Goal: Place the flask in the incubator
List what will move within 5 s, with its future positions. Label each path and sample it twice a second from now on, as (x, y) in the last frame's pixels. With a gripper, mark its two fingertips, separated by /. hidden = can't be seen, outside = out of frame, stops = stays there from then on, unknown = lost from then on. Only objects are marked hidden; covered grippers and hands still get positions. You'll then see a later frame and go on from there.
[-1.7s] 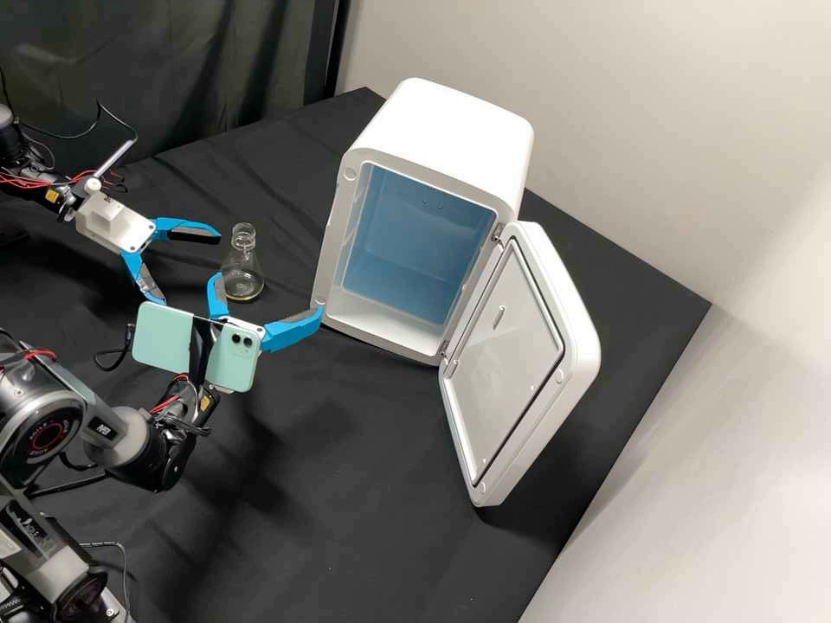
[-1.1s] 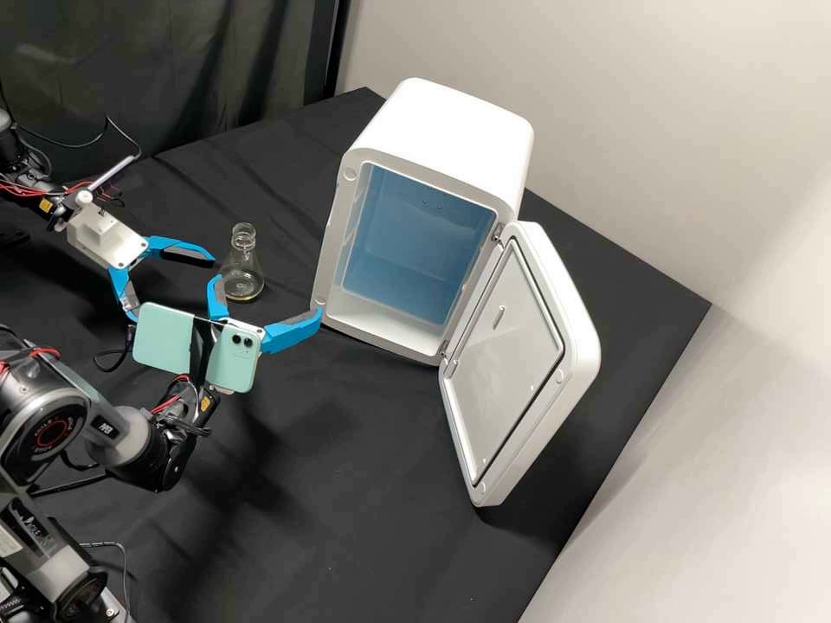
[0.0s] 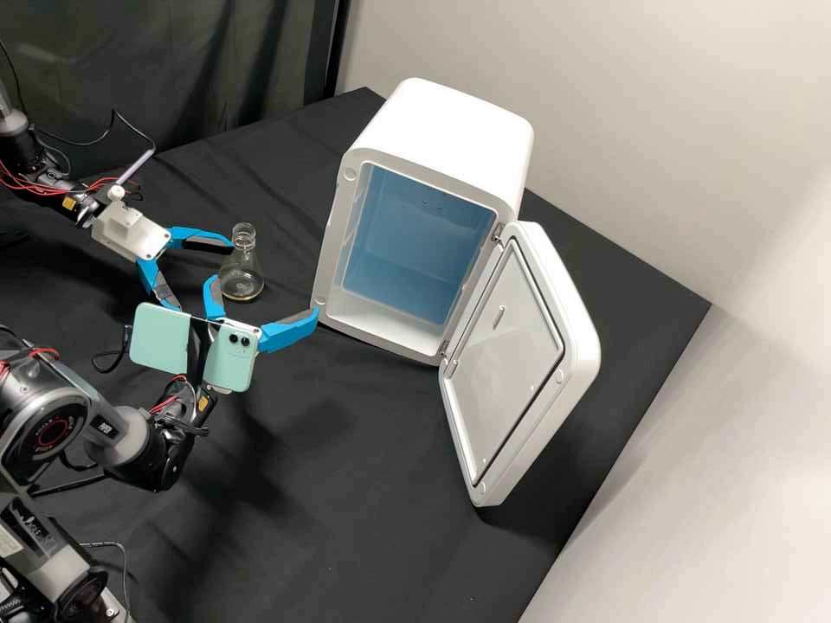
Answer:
robot's left gripper: (175, 304)/(224, 243) (185, 304)/(230, 240) (189, 301)/(231, 236) (195, 298)/(236, 233) (194, 297)/(235, 232) (188, 302)/(227, 240) (188, 302)/(227, 240) (198, 296)/(231, 235) (205, 293)/(238, 241) (220, 281)/(247, 230) (224, 281)/(255, 228)

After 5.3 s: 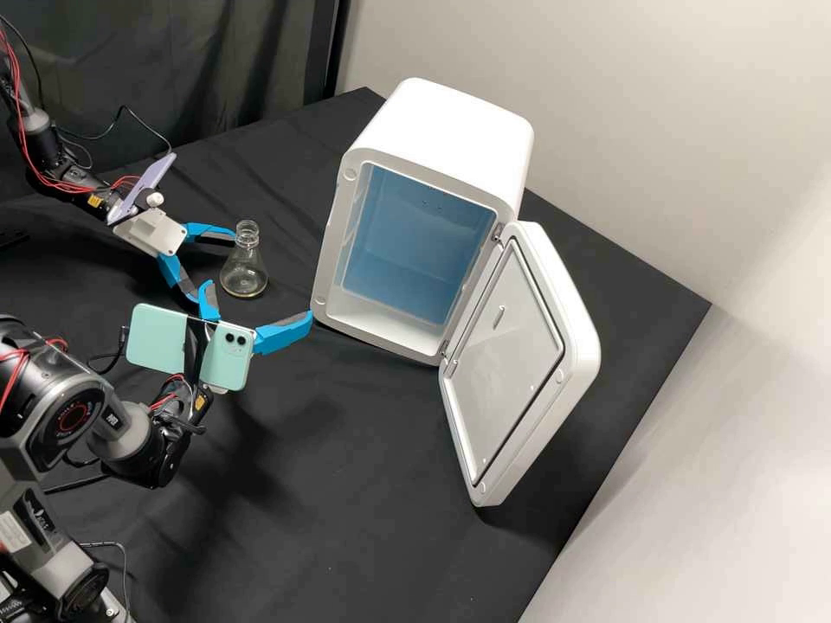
robot's left gripper: (198, 296)/(232, 236) (206, 293)/(238, 241) (220, 281)/(247, 229) (224, 282)/(255, 228) (241, 273)/(255, 248) (222, 287)/(253, 235) (232, 280)/(247, 254) (221, 288)/(250, 235) (221, 290)/(250, 236) (219, 294)/(249, 240) (233, 284)/(247, 258)

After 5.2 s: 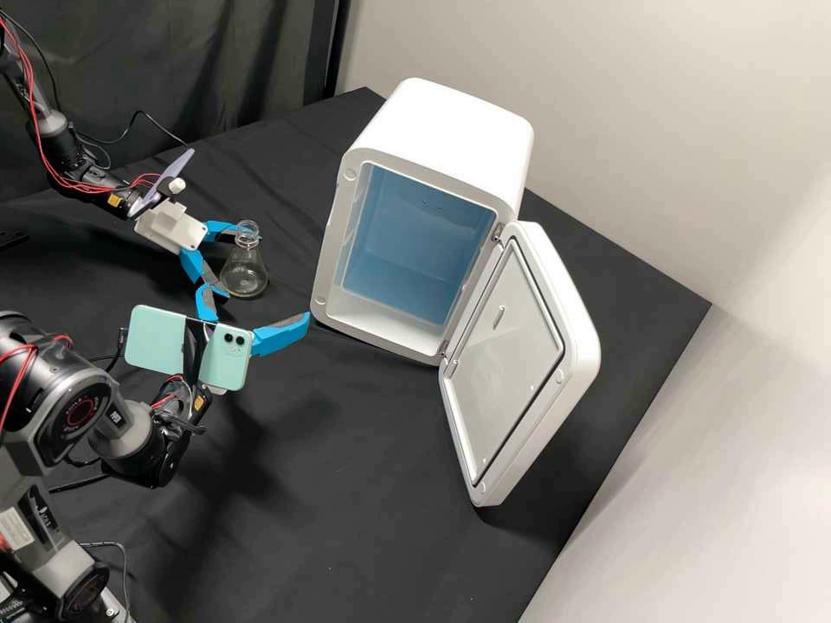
robot's left gripper: (227, 284)/(249, 243) (221, 290)/(250, 236) (219, 294)/(249, 240) (233, 284)/(247, 258) (218, 297)/(249, 243) (218, 297)/(249, 243) (218, 297)/(249, 244) (238, 269)/(258, 215) (249, 257)/(263, 203) (236, 270)/(256, 218) (225, 280)/(250, 229)
robot's right gripper: (261, 328) (261, 328) (260, 327) (260, 327) (260, 327) (272, 341) (266, 337) stops

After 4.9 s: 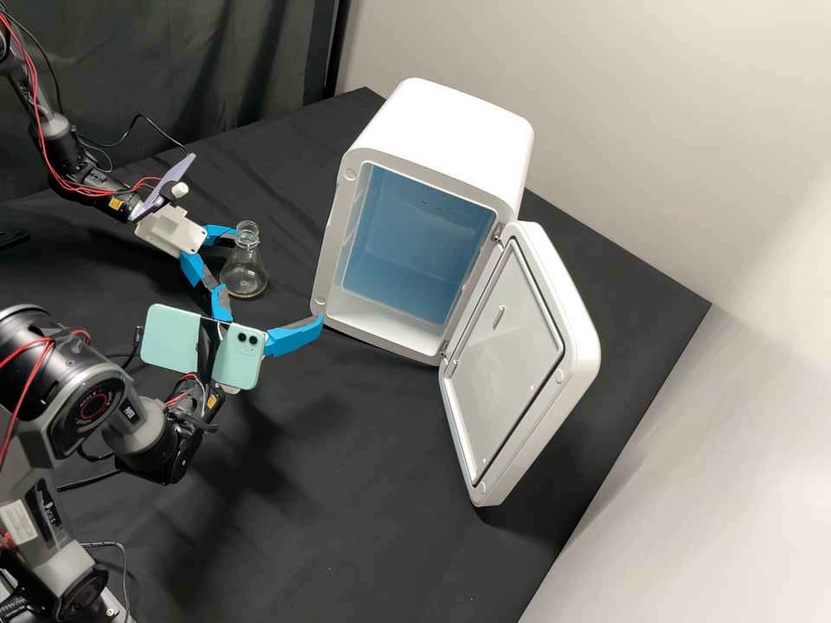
robot's left gripper: (220, 293)/(248, 240) (246, 261)/(261, 207) (248, 258)/(262, 204) (228, 278)/(252, 226) (229, 277)/(253, 225) (236, 274)/(258, 223) (227, 280)/(259, 231) (210, 290)/(251, 243) (197, 294)/(244, 251) (191, 300)/(242, 261) (160, 311)/(227, 275)

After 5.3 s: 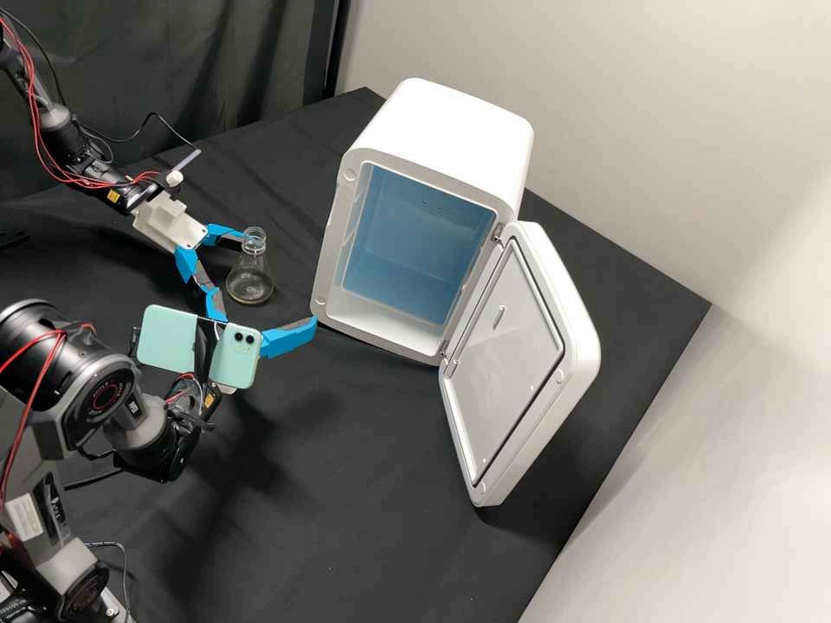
clear glass conical flask: (251, 271) (249, 276) (248, 281) (247, 290) (244, 304) stops
robot's left gripper: (210, 290)/(251, 243) (197, 294)/(244, 252) (191, 300)/(242, 261) (160, 311)/(227, 275) (173, 308)/(231, 270) (189, 302)/(233, 262) (200, 284)/(238, 243) (203, 278)/(238, 236) (227, 241)/(250, 198) stops
robot's right gripper: (270, 332) (269, 333) (269, 333) (269, 333) (269, 333) (269, 333) (264, 366) (275, 389) (281, 377) (293, 373) (293, 319)

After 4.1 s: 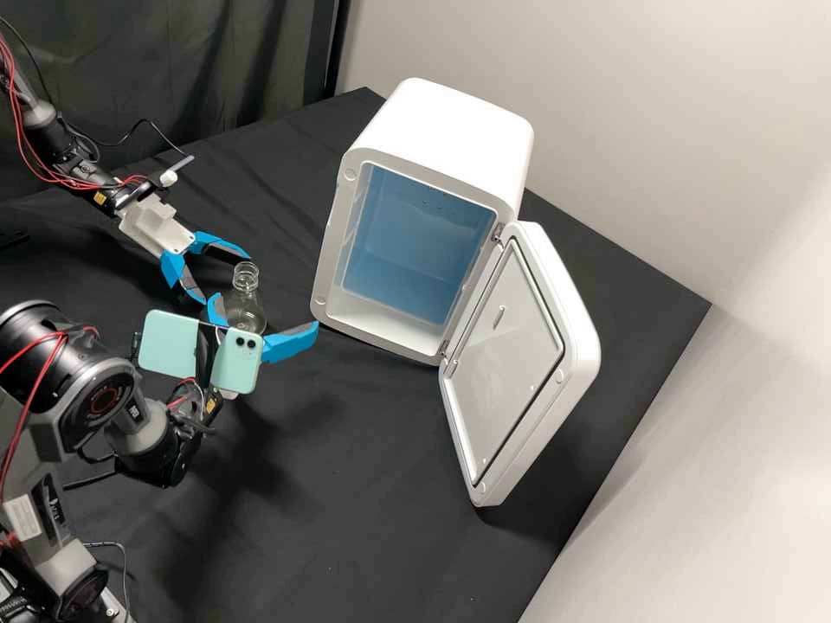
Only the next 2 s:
robot's left gripper: (196, 295)/(239, 255) (202, 279)/(238, 238) (209, 269)/(241, 227) (231, 234)/(251, 191) (230, 236)/(251, 192)
robot's right gripper: (272, 340) (268, 379) (281, 378) (283, 378) (302, 356)

